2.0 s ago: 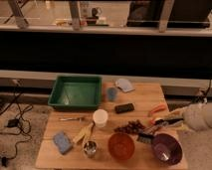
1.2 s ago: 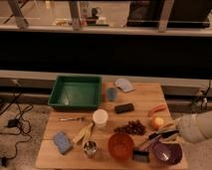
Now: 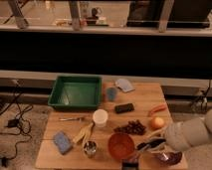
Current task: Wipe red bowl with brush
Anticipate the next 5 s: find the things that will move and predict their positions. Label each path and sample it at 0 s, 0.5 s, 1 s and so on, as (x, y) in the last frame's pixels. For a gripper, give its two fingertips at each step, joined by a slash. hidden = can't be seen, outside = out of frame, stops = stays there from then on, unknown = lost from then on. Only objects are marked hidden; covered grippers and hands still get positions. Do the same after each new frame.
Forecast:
brush with black bristles: (138, 157) (127, 161) (124, 157) (123, 152) (122, 147) (123, 145) (125, 142) (127, 140) (129, 140) (131, 139) (132, 136)
robot's right gripper: (151, 146)/(149, 140) (134, 154)/(132, 148) (127, 153)/(124, 147) (126, 142)/(124, 137) (132, 133)/(130, 128) (132, 133)/(130, 128) (134, 132)/(132, 127) (137, 129)/(135, 124) (139, 130)/(137, 125) (141, 128)/(139, 123) (141, 127)/(139, 122)

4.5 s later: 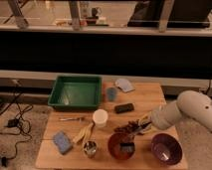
brush with black bristles: (131, 139) (132, 136) (131, 135) (127, 134) (122, 135) (123, 138) (125, 143) (125, 140) (124, 136) (124, 132) (125, 133)
robot's right gripper: (141, 128)/(139, 123) (141, 127)/(139, 122) (140, 125)/(138, 120) (136, 124)/(134, 120) (129, 125)/(127, 120) (129, 127)/(127, 122) (132, 132)/(130, 127) (134, 129)/(132, 124) (133, 121)/(131, 117) (131, 123)/(129, 118) (130, 129)/(128, 125)

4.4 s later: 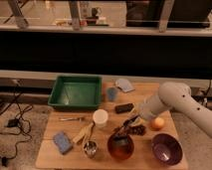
brush with black bristles: (124, 132) (125, 133) (126, 134) (127, 135) (125, 137) (124, 139) (124, 139) (126, 136) (123, 129) (122, 119) (122, 115)
robot's right gripper: (131, 122)/(129, 117) (130, 128)/(128, 123) (132, 130)/(130, 125) (134, 124)/(132, 119) (129, 120)/(127, 115) (129, 126)/(127, 121) (133, 132)/(130, 127) (135, 127)/(133, 123) (129, 120)/(127, 115) (128, 107)/(126, 103) (129, 104)/(127, 100)

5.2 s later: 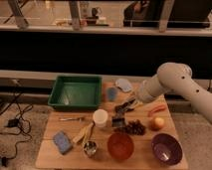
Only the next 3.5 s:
brush with black bristles: (122, 115) (122, 103) (122, 94) (124, 94) (127, 94) (131, 93) stops
robot's right gripper: (129, 104)/(128, 100) (129, 95)/(127, 91) (132, 86)/(131, 82) (132, 86)/(131, 82) (135, 83)/(135, 79) (138, 84)/(138, 80) (141, 85)/(141, 81) (141, 84)/(141, 80)

